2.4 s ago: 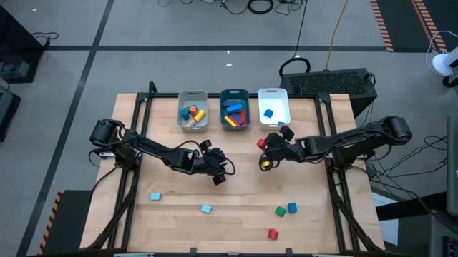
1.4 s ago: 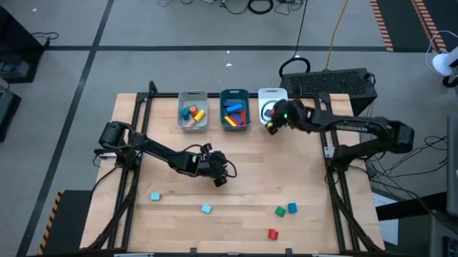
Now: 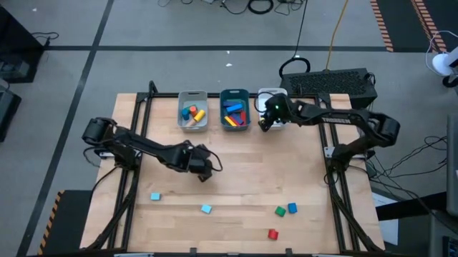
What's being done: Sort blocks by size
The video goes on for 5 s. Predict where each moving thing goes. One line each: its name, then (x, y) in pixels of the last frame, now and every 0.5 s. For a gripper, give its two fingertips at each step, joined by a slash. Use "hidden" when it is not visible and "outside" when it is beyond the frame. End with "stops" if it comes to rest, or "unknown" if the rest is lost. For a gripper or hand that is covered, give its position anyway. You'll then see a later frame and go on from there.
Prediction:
green block: hidden hidden hidden hidden hidden hidden (221, 172) (226, 175) (229, 177) stops
robot's left gripper: (202, 155)/(206, 162) (190, 163)/(195, 169) (187, 160)/(194, 168) (190, 162)/(195, 168) (198, 164)/(202, 169) (210, 166)/(213, 171) (224, 170)/(225, 176) (227, 173)/(228, 179) (232, 176)/(232, 182) stops
robot's right gripper: (261, 116)/(267, 111) (258, 124)/(263, 118) (258, 124)/(263, 118) (256, 127)/(261, 120) (253, 137)/(257, 129) (250, 156)/(252, 146) (251, 175)/(250, 165) (248, 182)/(244, 171) (237, 184)/(233, 173) (229, 185)/(225, 175) (229, 180)/(227, 176)

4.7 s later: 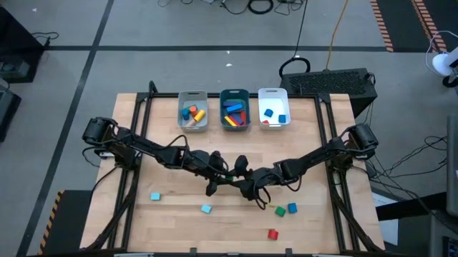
green block: (229, 178) (229, 178) (237, 168) hidden hidden hidden hidden hidden hidden (275, 119) (275, 119)
robot's left gripper: (232, 177)/(232, 183) (232, 177)/(232, 183) (233, 166)/(234, 176) (233, 163)/(234, 173) (231, 162)/(232, 172) (227, 161)/(229, 170) (226, 162)/(228, 172) (189, 172)/(192, 182) (167, 190)/(166, 200) (156, 190)/(156, 200) (157, 190)/(157, 200)
robot's right gripper: (229, 183)/(226, 174) (229, 180)/(227, 177) (237, 169)/(236, 166) (261, 117)/(263, 114) (271, 110)/(274, 108) (271, 113)/(274, 110) (269, 111)/(273, 107) (256, 123)/(258, 120) (248, 138)/(250, 134) stops

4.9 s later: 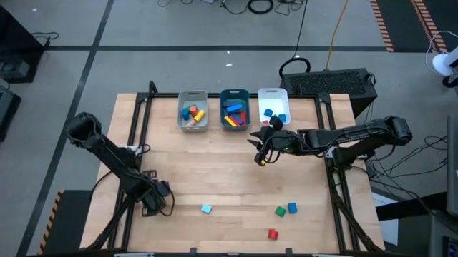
light turquoise block: hidden hidden hidden hidden (234, 186) hidden hidden hidden (255, 168) (265, 136) hidden
robot's left gripper: (154, 192)/(154, 202) (157, 192)/(157, 198) (179, 191)/(179, 198) (209, 183)/(208, 189) (228, 186)/(227, 191) (237, 186)/(235, 191) (238, 185)/(236, 191) (241, 179)/(239, 185) (240, 176)/(239, 182) stops
robot's right gripper: (248, 139)/(250, 134) (249, 141)/(251, 136) (251, 168)/(251, 163) (235, 185)/(234, 181) (232, 191)/(228, 181) (233, 190)/(230, 184) (232, 187)/(231, 185) (239, 182)/(238, 180) (253, 169)/(252, 166) (263, 137)/(263, 134) (270, 113)/(272, 111)

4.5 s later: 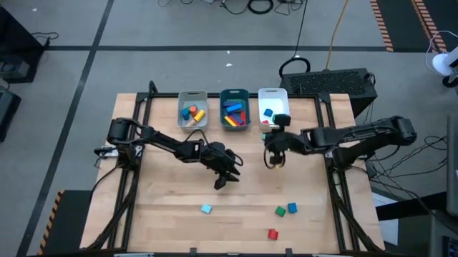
light turquoise block: (265, 136) hidden hidden hidden hidden hidden hidden (274, 114) stops
light turquoise block: (206, 209) (206, 209) (206, 209) (206, 209) (206, 209) (206, 209) hidden hidden hidden hidden (235, 190)
robot's left gripper: (240, 176)/(239, 182) (238, 176)/(237, 182) (239, 173)/(238, 179) (236, 172)/(236, 178) (235, 164)/(236, 170) (219, 174)/(220, 179) (208, 205)/(205, 212) (208, 201)/(203, 215) (208, 206)/(206, 212) (220, 197)/(218, 203) (236, 187)/(234, 194)
robot's right gripper: (263, 137)/(263, 134) (270, 113)/(272, 111) (270, 109)/(271, 106) (268, 110)/(271, 106) (266, 102)/(271, 97) (266, 119)/(269, 112) (259, 140)/(262, 132) (253, 157)/(255, 149) (252, 166)/(254, 157) (243, 189)/(242, 181) (238, 193)/(235, 186)

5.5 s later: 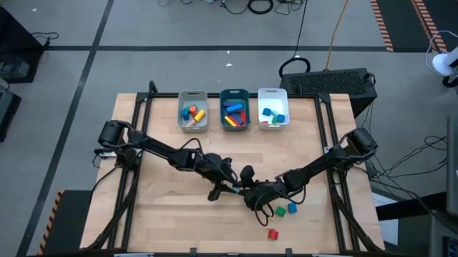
light turquoise block: (235, 188) (235, 188) hidden hidden hidden hidden hidden (267, 118) stops
robot's left gripper: (238, 187)/(236, 193) (238, 185)/(235, 195) (233, 163)/(235, 175) (233, 166)/(234, 177) (233, 167)/(234, 179) (233, 167)/(234, 179) (233, 167)/(234, 179) (233, 167)/(234, 179) (233, 165)/(234, 177) stops
robot's right gripper: (236, 190)/(233, 184) (234, 187)/(234, 185) (245, 165)/(245, 162) (259, 122)/(260, 120) (268, 110)/(269, 108) (267, 114)/(269, 112) (266, 116)/(270, 112) (264, 112)/(269, 107) (263, 126)/(267, 119) (267, 162)/(268, 155) (275, 184)/(276, 177)

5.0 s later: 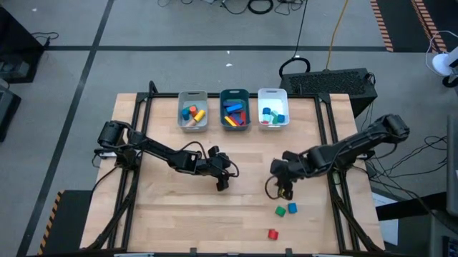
robot's right gripper: (275, 184)/(276, 177) (285, 197)/(286, 190) (290, 203)/(291, 196) (293, 210)/(293, 202) (293, 211)/(292, 201) (293, 214)/(292, 201) (291, 211)/(290, 204) (281, 204)/(280, 196) (254, 173)/(253, 164) (258, 120)/(262, 113) (269, 114)/(273, 109)

